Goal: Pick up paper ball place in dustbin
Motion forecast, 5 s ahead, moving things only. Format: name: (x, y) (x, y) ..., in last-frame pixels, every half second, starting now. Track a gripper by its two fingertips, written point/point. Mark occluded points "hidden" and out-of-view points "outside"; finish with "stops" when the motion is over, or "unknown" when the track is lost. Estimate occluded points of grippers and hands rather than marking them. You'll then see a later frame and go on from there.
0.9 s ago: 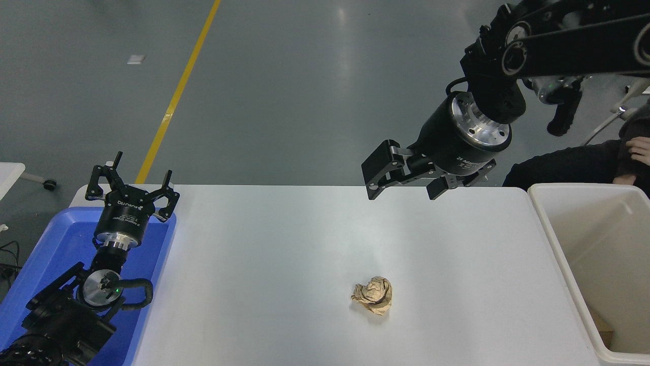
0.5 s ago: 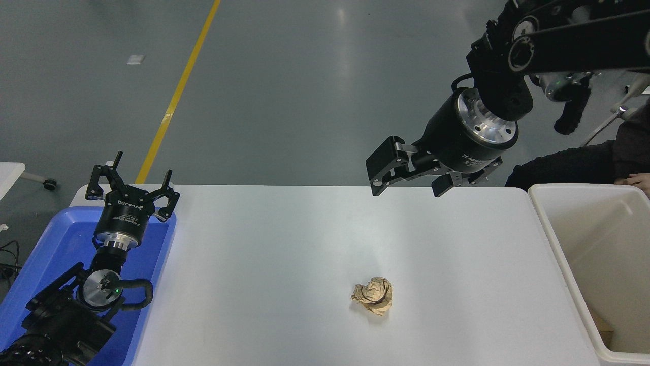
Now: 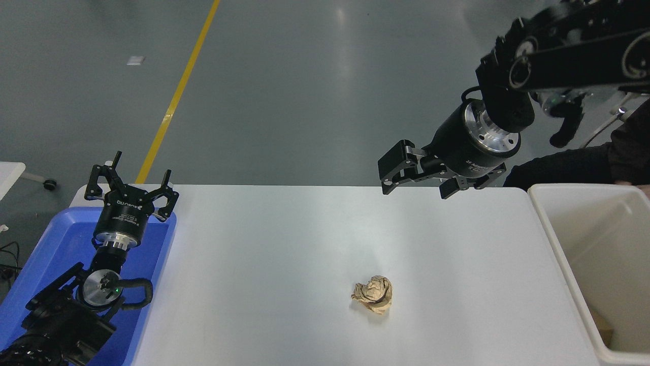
crumpled brown paper ball: (373, 295) (373, 295) (373, 295) (373, 295) (375, 297) (378, 297) (374, 276) (385, 213) (444, 168) (591, 147) (626, 193)
robot's right gripper: (389, 191)/(441, 197) (368, 238)/(412, 244) (364, 277)/(405, 280) (370, 287)/(408, 291) (373, 288)/(404, 294) (386, 293)/(386, 293) (376, 271)/(376, 271) (394, 186)/(394, 186) (436, 154)/(436, 154) (632, 136)/(632, 136) outside

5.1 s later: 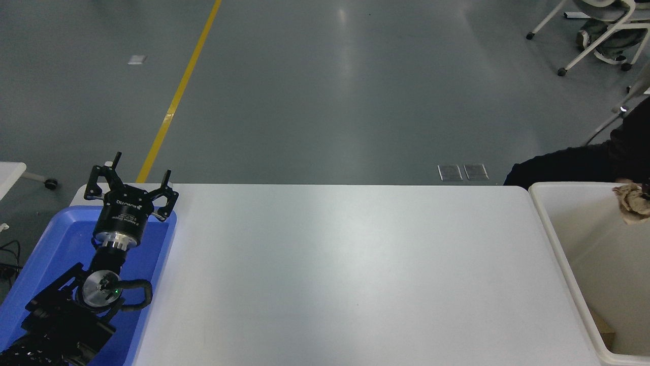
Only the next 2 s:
crumpled brown paper ball: (633, 202) (609, 253) (583, 269) hidden hidden
robot's right gripper: outside (616, 245)/(634, 270) (602, 238)/(630, 273) (574, 148)/(615, 171) (428, 171)/(476, 177)

